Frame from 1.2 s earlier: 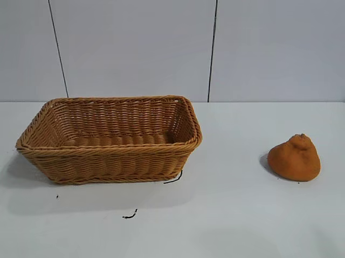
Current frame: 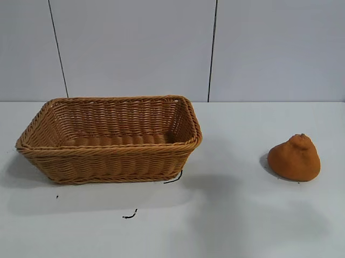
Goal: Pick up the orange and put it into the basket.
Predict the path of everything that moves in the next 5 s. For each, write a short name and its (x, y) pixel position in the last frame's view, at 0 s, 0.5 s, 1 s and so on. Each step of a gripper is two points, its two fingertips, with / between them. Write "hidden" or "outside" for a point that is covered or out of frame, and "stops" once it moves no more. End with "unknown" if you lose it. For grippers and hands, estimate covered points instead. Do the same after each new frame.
orange with knobby top: (294, 159) (294, 159) (294, 159) (293, 134) (293, 109) (257, 104) (199, 112) (142, 120) (130, 132) (129, 139) (129, 139)
black gripper: outside (296, 92)/(344, 94) (271, 132)/(322, 133) (278, 120)/(315, 118) (284, 109)/(308, 104) (253, 110)/(269, 103) (196, 119)/(210, 112) (139, 128)/(151, 120) (117, 101)/(148, 93) (143, 71)/(188, 65) (233, 62)/(276, 60)

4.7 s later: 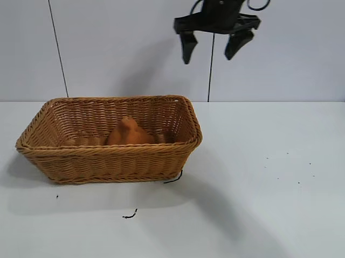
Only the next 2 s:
black gripper: (187, 63)/(228, 59) (268, 62)/(312, 62) (305, 98)/(337, 98) outside outside

